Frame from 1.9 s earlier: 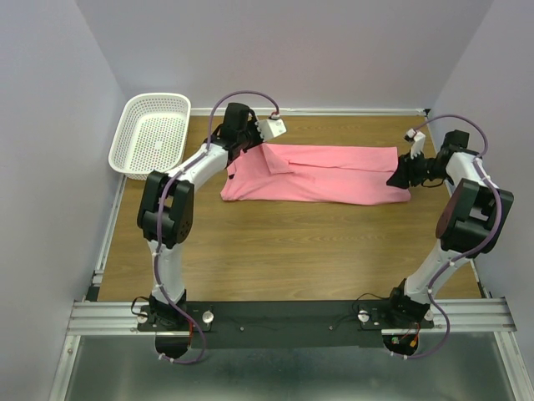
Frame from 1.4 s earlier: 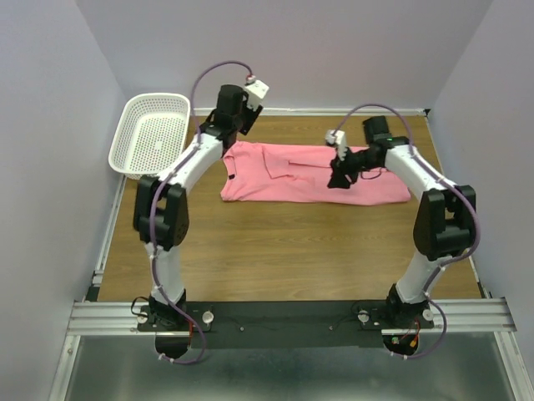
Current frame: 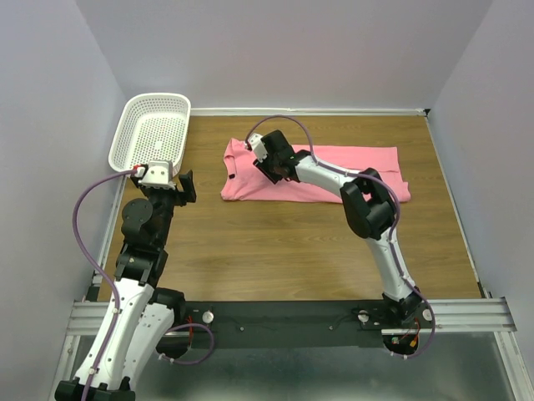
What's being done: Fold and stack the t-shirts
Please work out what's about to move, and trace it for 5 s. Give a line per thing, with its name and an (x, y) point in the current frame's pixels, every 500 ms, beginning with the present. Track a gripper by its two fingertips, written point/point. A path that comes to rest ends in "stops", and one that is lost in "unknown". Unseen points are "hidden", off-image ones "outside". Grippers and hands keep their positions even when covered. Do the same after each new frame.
pink t-shirt: (314, 174) (314, 174) (314, 174) (314, 174) (314, 174) (314, 174) (314, 174) (309, 174) (302, 174) stops
robot's left gripper: (162, 167)/(190, 170) (164, 167)/(192, 170) (164, 167)/(192, 170) (206, 190)/(222, 186) (233, 210)/(245, 198) (234, 194)/(241, 187) (222, 197)/(224, 194) (213, 193)/(214, 193) (207, 180)/(210, 178) (205, 155)/(219, 148) (180, 159)/(200, 158)
robot's right gripper: (269, 177)/(275, 170) (273, 173)/(274, 171) (283, 161)/(284, 161) (306, 167)/(318, 152) (309, 220)/(308, 198) (315, 221)/(315, 199) (319, 218)/(321, 196) (328, 213)/(331, 192) (330, 214)/(332, 194) (335, 148)/(349, 135) (379, 154)/(394, 151)

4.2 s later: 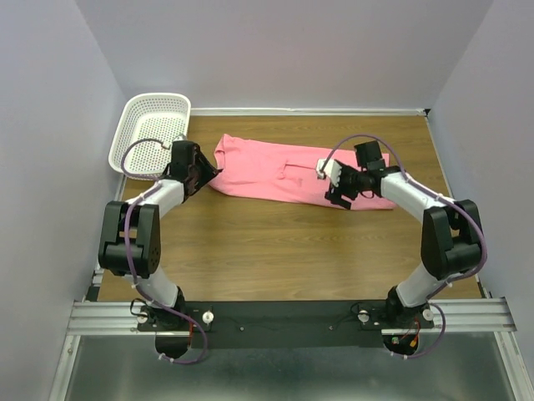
pink t-shirt: (300, 174) (300, 174) (300, 174) (303, 175) (319, 184) (346, 197) (347, 197) (330, 191) (305, 184) stops
robot's left gripper: (209, 177)/(217, 171) (195, 147)/(211, 143) (185, 172)/(204, 171) (189, 180)/(207, 178) (204, 195)/(218, 194) (243, 200)/(256, 194) (259, 178)/(269, 171) (240, 162)/(240, 162) (216, 131)/(231, 125) (176, 152)/(204, 153) (193, 173)/(216, 173)
robot's right gripper: (331, 201)/(336, 181) (349, 148)/(363, 140) (381, 157)/(395, 156) (380, 163)/(380, 163) (410, 194)/(410, 194) (431, 224)/(445, 223) (426, 204)/(442, 200) (388, 187)/(401, 180) (323, 151)/(333, 144) (287, 140)/(299, 140) (292, 144)/(292, 144)

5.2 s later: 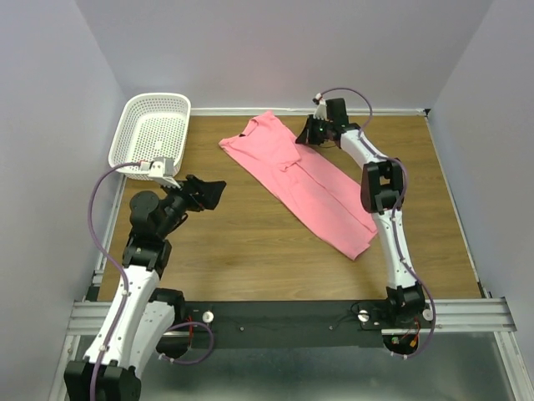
pink t-shirt: (305, 183) (330, 188) (345, 190) (345, 190) (340, 191) (332, 192) (324, 194) (324, 194) (323, 194) (323, 193) (323, 187)
robot's left gripper: (204, 180)/(225, 181) (282, 226)/(299, 229) (319, 265)/(336, 263) (333, 262)/(336, 262) (305, 258)/(305, 258) (283, 263)/(288, 263) (280, 204)/(300, 223) (292, 258)/(291, 282) (299, 259)/(296, 274) (296, 262)/(296, 262) (299, 261)/(299, 261)
robot's right gripper: (297, 143)/(297, 143) (353, 148)/(358, 150) (366, 168)/(385, 164) (363, 176)/(382, 170) (362, 179)/(380, 172) (358, 189)/(374, 179) (360, 230)/(367, 203) (352, 278)/(345, 253) (350, 273)/(345, 251) (351, 275)/(347, 259) (347, 262)/(347, 262)

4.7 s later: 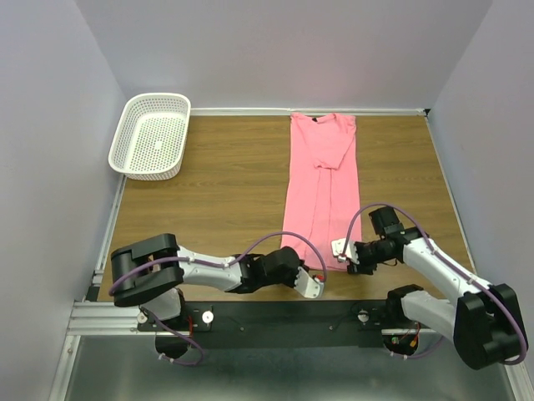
pink t-shirt: (323, 193) (323, 183) (324, 172) (324, 165) (323, 163) (323, 163) (323, 163) (323, 163) (323, 163) (323, 162) (323, 203)
robot's left gripper: (298, 262)/(298, 262) (298, 252)/(298, 252) (309, 182)/(309, 182) (302, 170)/(302, 170) (306, 164)/(306, 164) (304, 162)/(304, 162) (295, 131)/(299, 154) (310, 197)/(304, 219) (305, 194)/(299, 213) (297, 204)/(297, 204) (313, 242)/(313, 242)
robot's right gripper: (348, 272)/(346, 260) (346, 251)/(346, 251) (353, 192)/(353, 192) (347, 169)/(347, 169) (347, 169)/(347, 169) (348, 166)/(348, 166) (346, 156)/(356, 148) (351, 216)/(353, 199) (352, 216)/(355, 199) (352, 205)/(352, 204) (359, 238)/(359, 238)

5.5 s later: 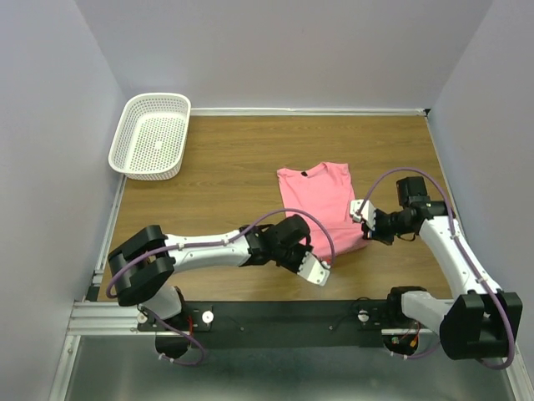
pink t-shirt: (320, 211) (323, 200) (319, 190) (317, 187) (315, 185) (315, 185) (314, 185) (324, 181) (374, 164) (403, 156) (403, 156)
robot's left gripper: (304, 260)/(304, 260) (298, 200)/(298, 200) (288, 175)/(288, 175) (287, 172)/(287, 172) (263, 132)/(271, 145) (234, 134)/(253, 144) (225, 170)/(244, 180) (230, 175)/(248, 185) (233, 176)/(250, 187) (232, 176)/(250, 187) (174, 166)/(200, 165)
robot's right gripper: (363, 236)/(363, 236) (354, 187)/(354, 187) (345, 165)/(345, 165) (342, 158)/(342, 158) (342, 152)/(356, 144) (337, 169)/(354, 167) (332, 171)/(344, 172) (337, 170)/(337, 170) (410, 148)/(410, 148) (411, 149)/(436, 147) (385, 183)/(410, 175)

